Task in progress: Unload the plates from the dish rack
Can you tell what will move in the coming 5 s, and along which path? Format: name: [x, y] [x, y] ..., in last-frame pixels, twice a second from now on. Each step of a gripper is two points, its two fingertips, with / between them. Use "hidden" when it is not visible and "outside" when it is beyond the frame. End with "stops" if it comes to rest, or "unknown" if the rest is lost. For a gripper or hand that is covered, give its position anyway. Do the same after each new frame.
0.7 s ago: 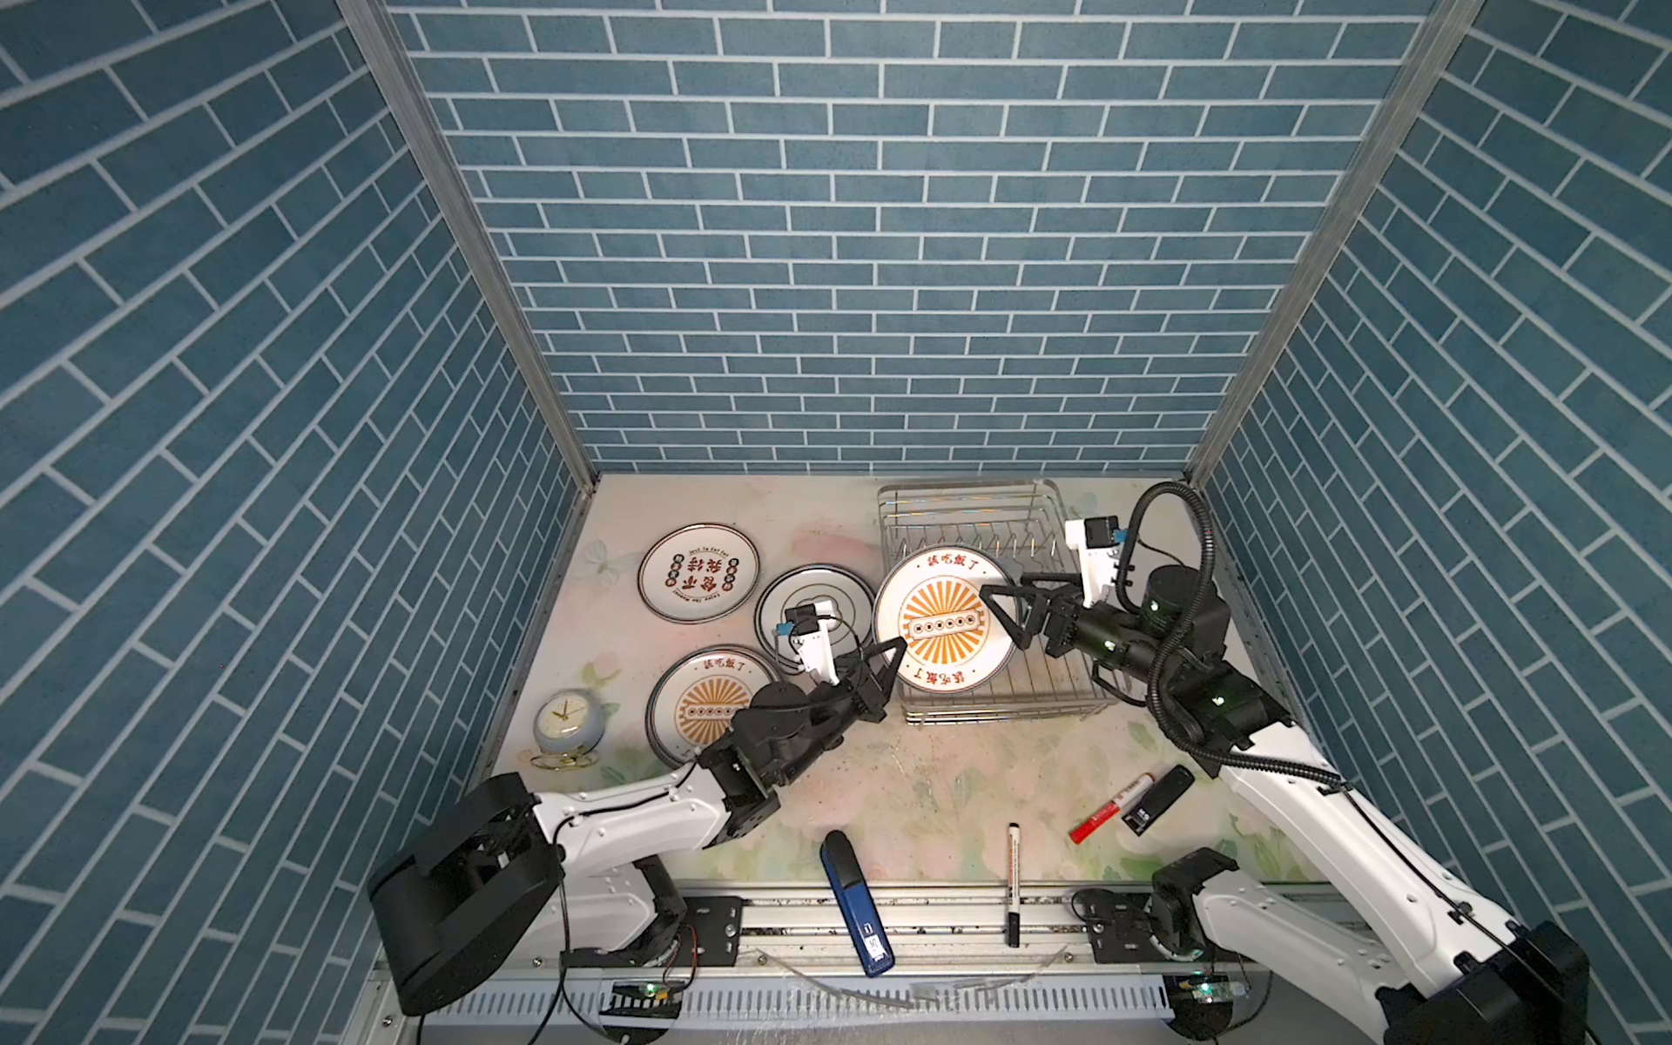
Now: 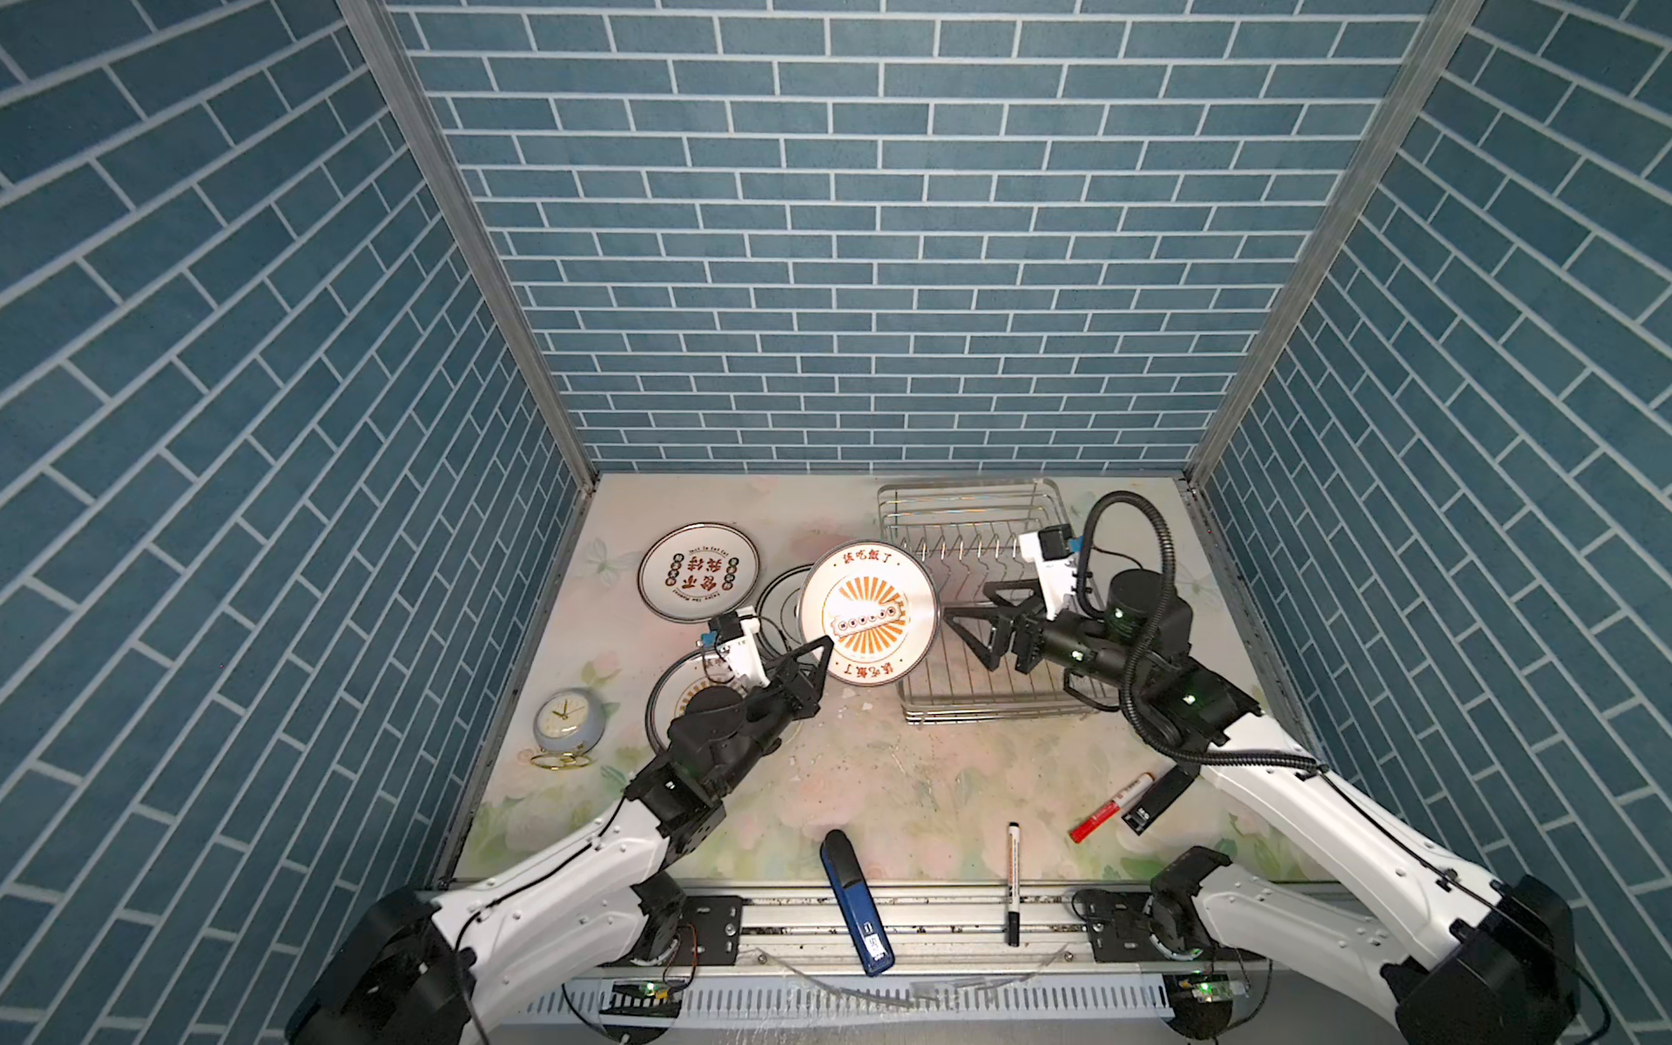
white plate with orange sunburst: [867, 614] [798, 644] [729, 674] [715, 688] [712, 695] [713, 699] stops
robot's left gripper: [827, 641]/[830, 640] [756, 672]/[759, 670] [702, 712]/[705, 709] [682, 721]/[685, 717] [688, 735]/[690, 731] [691, 735]/[694, 730] [687, 746]/[697, 727] [679, 763]/[698, 728] [671, 762]/[694, 724] [666, 756]/[691, 716] [652, 698]/[698, 652]
robot's right gripper: [946, 613]/[983, 590] [857, 642]/[898, 605] [797, 647]/[842, 605] [760, 649]/[806, 610] [744, 646]/[792, 610] [745, 648]/[792, 611] [744, 651]/[791, 615] [742, 659]/[787, 622] [741, 675]/[785, 635] [748, 679]/[792, 639] [807, 602]/[863, 565]

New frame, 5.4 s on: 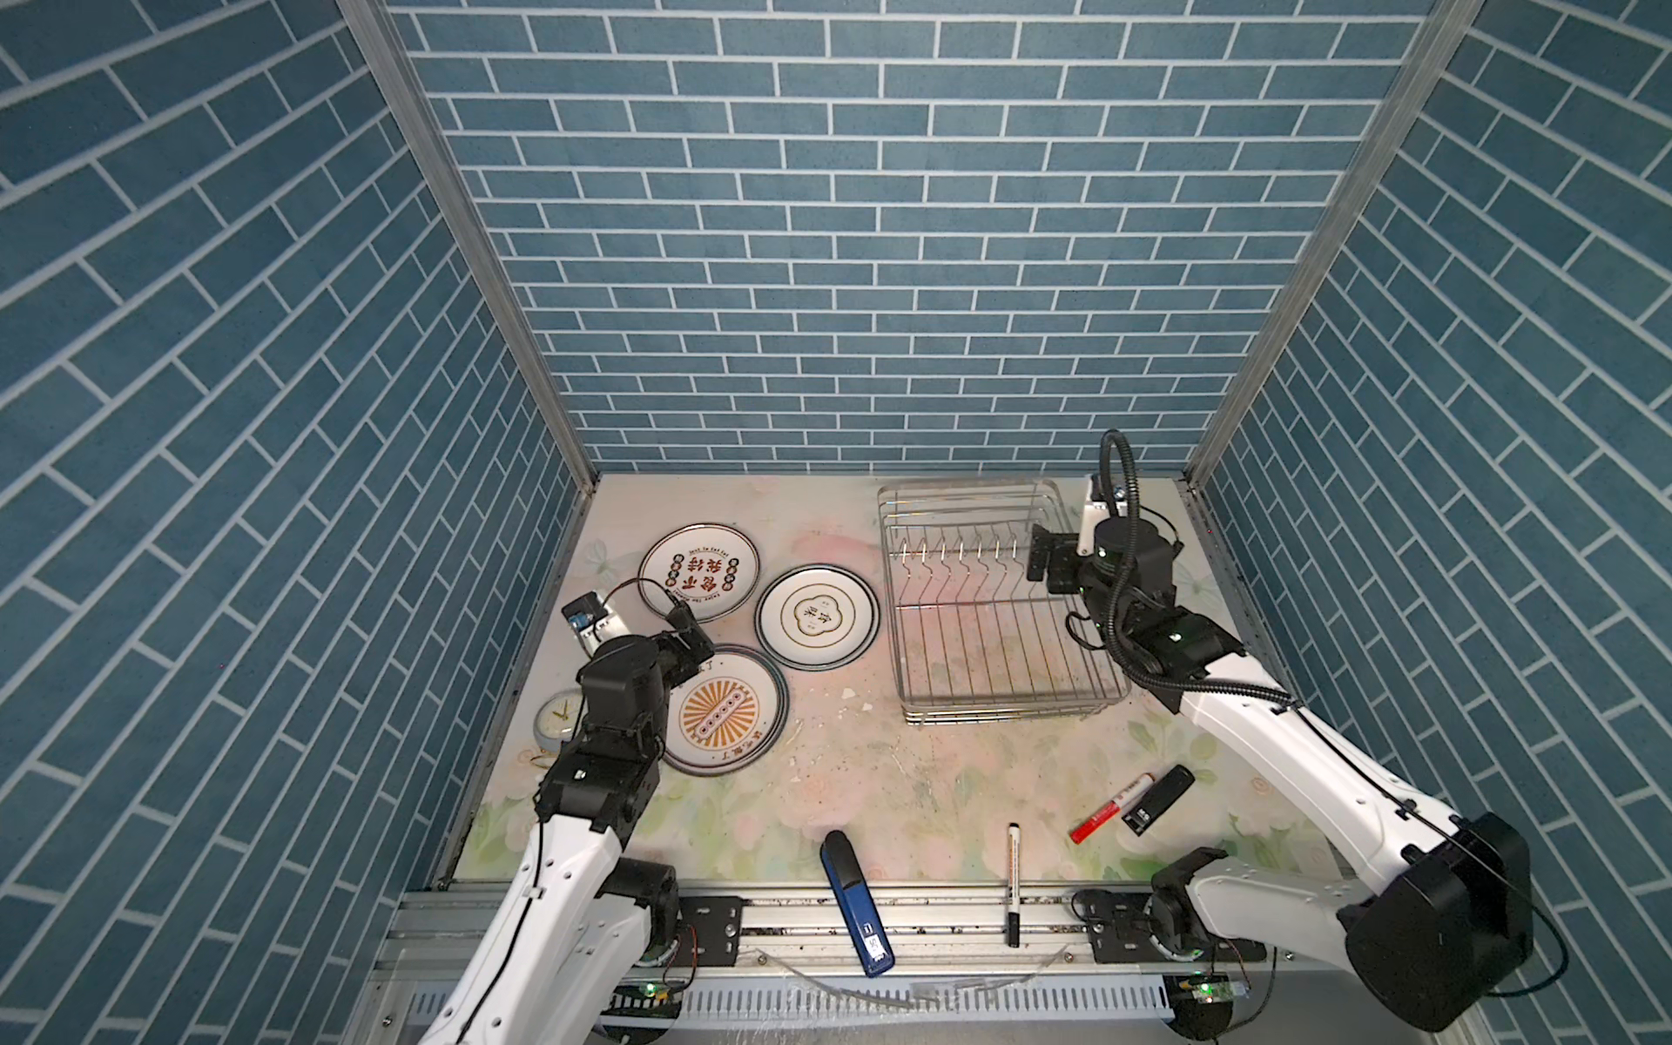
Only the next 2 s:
robot's left gripper: [622, 642]/[685, 605] [582, 642]/[656, 616] [608, 646]/[678, 630] [614, 635]/[683, 619] [639, 622]/[704, 615]
robot's right gripper: [1039, 528]/[1111, 528] [1158, 613]/[1231, 630] [1141, 617]/[1211, 633] [1124, 616]/[1192, 628] [1123, 614]/[1191, 625]

